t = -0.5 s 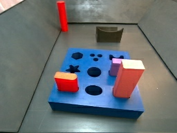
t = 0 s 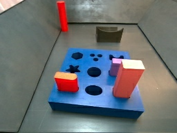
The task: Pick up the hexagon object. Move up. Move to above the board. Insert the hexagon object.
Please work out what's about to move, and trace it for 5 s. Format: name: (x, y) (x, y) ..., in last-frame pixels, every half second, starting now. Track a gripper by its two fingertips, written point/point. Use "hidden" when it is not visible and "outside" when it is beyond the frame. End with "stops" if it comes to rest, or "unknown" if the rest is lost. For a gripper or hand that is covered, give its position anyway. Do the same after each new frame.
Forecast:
red hexagonal peg: (63, 16) (63, 16) (63, 16) (63, 16) (63, 16) (62, 15) (62, 15) (63, 13) (65, 4) (69, 0) (70, 0)
gripper: (93, 2)/(75, 1) outside (75, 1)/(59, 1) (69, 6)/(53, 5) (68, 10)/(53, 10) (65, 9)/(58, 9) (65, 9)/(58, 9) (67, 6)/(59, 6) outside outside outside

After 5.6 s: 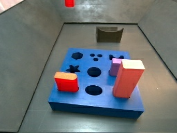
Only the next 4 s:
red hexagonal peg: (68, 0) (69, 0) (76, 0) (70, 4) (64, 9) (71, 25) (75, 33) (75, 38) (75, 42)
gripper: outside outside outside outside outside (78, 16)/(65, 16) (82, 25)/(70, 25) (82, 27)/(70, 27) (83, 36)/(71, 36)

